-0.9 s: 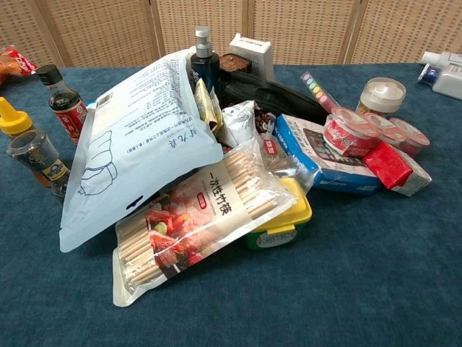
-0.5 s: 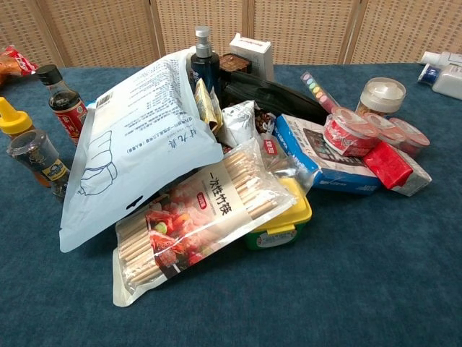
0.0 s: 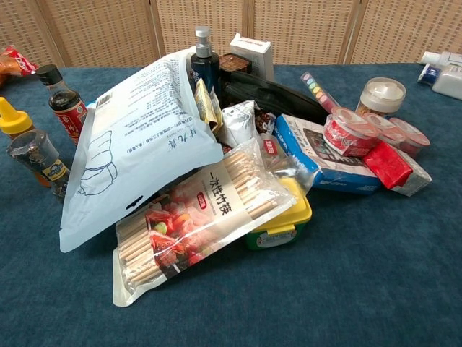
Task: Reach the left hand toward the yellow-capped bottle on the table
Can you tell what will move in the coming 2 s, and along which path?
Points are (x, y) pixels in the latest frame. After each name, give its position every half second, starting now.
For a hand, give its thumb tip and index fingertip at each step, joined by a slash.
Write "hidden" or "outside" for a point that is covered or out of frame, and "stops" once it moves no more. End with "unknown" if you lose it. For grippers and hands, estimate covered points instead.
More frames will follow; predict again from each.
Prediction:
yellow-capped squeeze bottle: (27, 144) (27, 144) (26, 147) (20, 141) (9, 126)
left hand: outside (28, 166)/(35, 96) (34, 167)/(46, 100) (35, 151)/(42, 103) (27, 116)/(15, 106)

